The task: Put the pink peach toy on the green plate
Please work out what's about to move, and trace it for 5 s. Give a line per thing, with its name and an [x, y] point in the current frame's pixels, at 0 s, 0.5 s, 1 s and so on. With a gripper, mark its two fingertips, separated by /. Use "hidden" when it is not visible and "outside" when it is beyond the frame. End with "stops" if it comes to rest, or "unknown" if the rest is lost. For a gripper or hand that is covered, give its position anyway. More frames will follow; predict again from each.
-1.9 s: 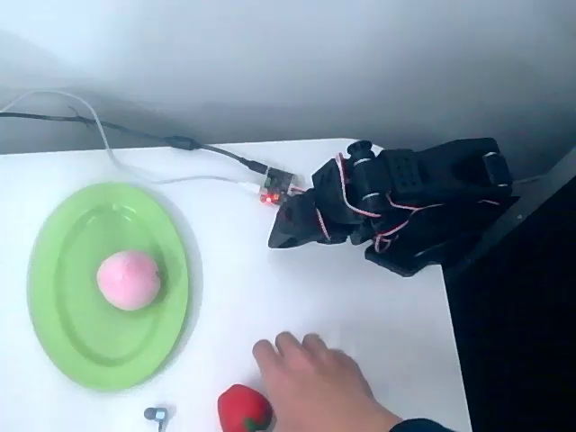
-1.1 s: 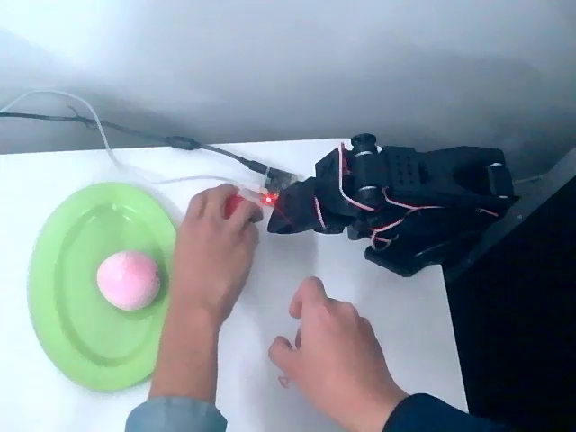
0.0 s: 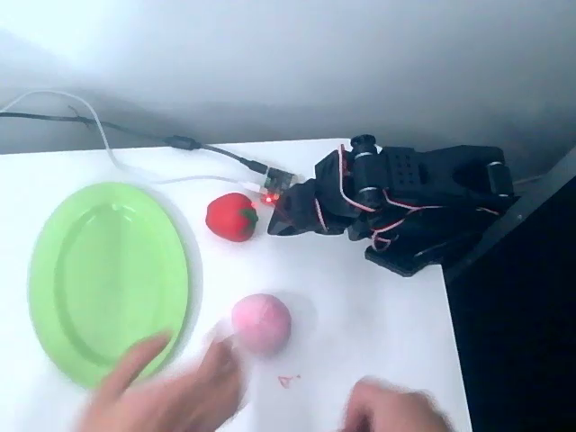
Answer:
pink peach toy: [261, 323] [261, 323] [261, 323] [261, 323] [261, 323] [261, 323] [261, 323] [259, 328] [255, 335] stops
gripper: [264, 231]/[264, 231] [264, 235]/[264, 235] [264, 236]/[264, 236] [258, 231]/[263, 231] [259, 219]/[267, 220] [233, 237]/[260, 239] [194, 300]/[237, 300] [215, 343]/[260, 342] [209, 365]/[237, 364] [213, 372]/[264, 369] [215, 363]/[296, 359]

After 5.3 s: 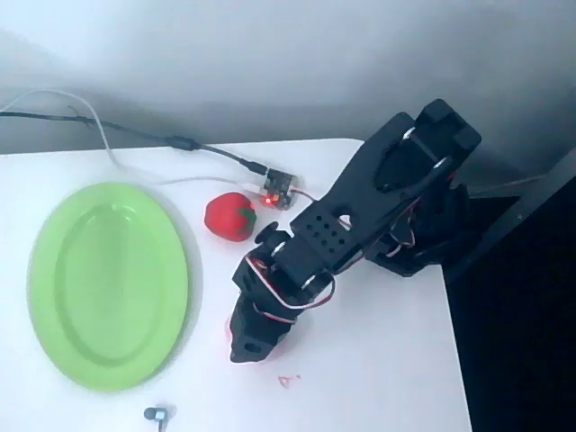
pink peach toy: [254, 335] [253, 335] [252, 334] [246, 342] [219, 341] [160, 306] [137, 287] [123, 284] [127, 283] [131, 282] [132, 282]
green oval plate: [108, 286] [108, 286] [108, 286] [108, 286] [108, 286] [108, 286] [108, 286] [108, 286] [113, 285] [119, 285] [120, 284]
gripper: [198, 369]/[286, 367] [199, 375]/[286, 376] [203, 377]/[281, 379] [204, 387]/[225, 387] [172, 374]/[181, 373] [98, 326]/[108, 324] [86, 286]/[94, 285] [65, 284]/[91, 280] [67, 281]/[134, 272] [54, 277]/[131, 267] [39, 275]/[119, 264]

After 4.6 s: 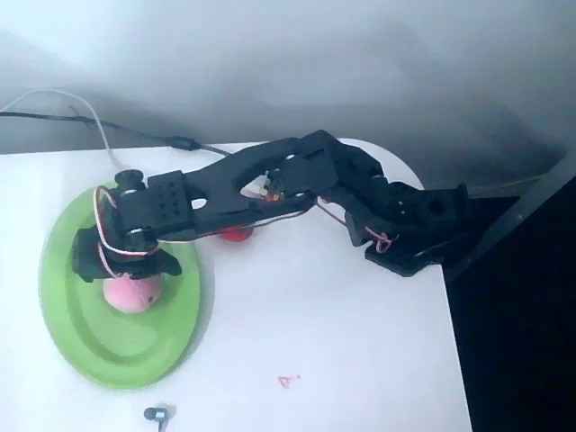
gripper: [46, 278]/[121, 269] [31, 265]/[112, 256] [63, 216]/[157, 214] [187, 174]/[267, 181] [238, 195]/[300, 207] [244, 218]/[291, 233] [241, 222]/[278, 234] [238, 220]/[254, 225] [236, 230]/[236, 230] [242, 236]/[242, 236] [262, 241]/[262, 241]

